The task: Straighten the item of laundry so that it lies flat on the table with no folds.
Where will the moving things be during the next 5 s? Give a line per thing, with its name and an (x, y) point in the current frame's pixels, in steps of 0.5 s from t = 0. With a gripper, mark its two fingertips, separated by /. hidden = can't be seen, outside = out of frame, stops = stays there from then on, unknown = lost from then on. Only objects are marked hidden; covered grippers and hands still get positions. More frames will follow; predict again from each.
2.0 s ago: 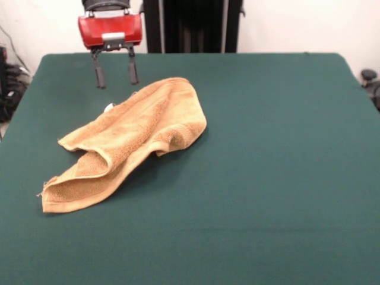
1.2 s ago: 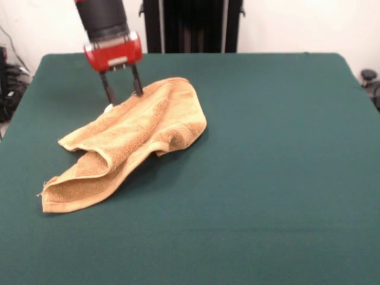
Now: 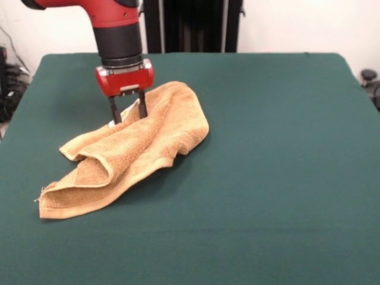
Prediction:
orange towel: (130, 148) (129, 149) (129, 149) (128, 152) (126, 156) stops
gripper: (143, 122)/(126, 126) (142, 122)/(127, 126) (142, 122)/(127, 126) (140, 123)/(127, 126) (128, 127)/(128, 127) stops

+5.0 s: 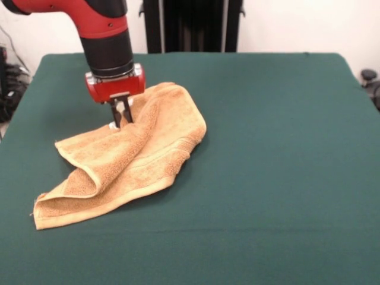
orange towel: (126, 156) (126, 156) (125, 156) (125, 156) (127, 155) (128, 151) (112, 139) (111, 126) (110, 123) stops
gripper: (128, 127)/(128, 127) (128, 126)/(127, 126) (126, 126)/(126, 126) (126, 126)/(126, 126) (130, 122)/(129, 122) (139, 111)/(138, 111) (109, 92)/(109, 92) (106, 83)/(106, 83) (107, 81)/(107, 81) (110, 88)/(98, 85) (115, 89)/(96, 86)

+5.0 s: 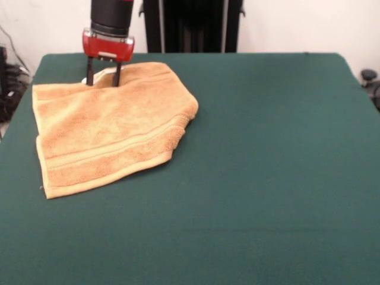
gripper: (115, 90)/(96, 87) (116, 93)/(98, 90) (116, 93)/(97, 91) (116, 93)/(97, 91) (118, 91)/(99, 90) (130, 88)/(111, 87) (129, 84)/(110, 84) (128, 85)/(109, 85) (128, 85)/(109, 85) (122, 76)/(102, 75) (121, 72)/(100, 70)

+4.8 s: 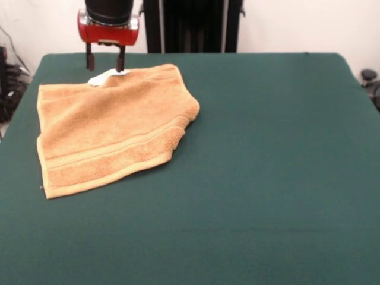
gripper: (118, 72)/(97, 70) (133, 80)/(112, 78) (173, 122)/(153, 120) (172, 136)/(151, 134) stops

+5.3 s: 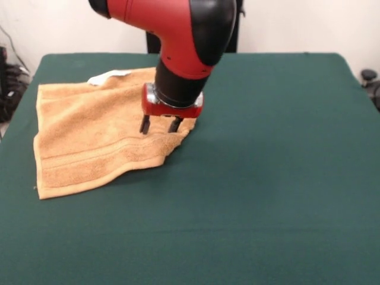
orange towel: (109, 125) (107, 125) (103, 128) (97, 132) (97, 132) (97, 133) (95, 139) (93, 160) (96, 185) (95, 192) (95, 192)
gripper: (169, 135)/(149, 134) (167, 137)/(146, 135) (160, 141)/(138, 140) (150, 150)/(129, 150) (149, 148)/(129, 150) (150, 152)/(129, 153) (149, 161)/(127, 159) (138, 210)/(113, 205) (132, 237)/(106, 232) (121, 252)/(96, 247) (117, 250)/(95, 245)

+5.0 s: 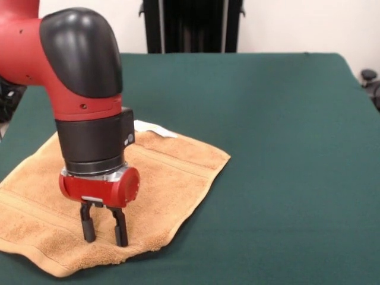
orange towel: (95, 192) (95, 192) (95, 192) (95, 192) (95, 192) (96, 191) (103, 186) (109, 181) (114, 176) (117, 173) (117, 172)
gripper: (118, 250)/(95, 245) (116, 250)/(95, 244) (116, 250)/(95, 244) (102, 246)/(101, 246) (102, 246)/(102, 246) (103, 244)/(103, 244) (117, 237)/(117, 237) (128, 230)/(128, 230) (140, 222)/(140, 222) (143, 218)/(143, 218) (146, 210)/(146, 210)

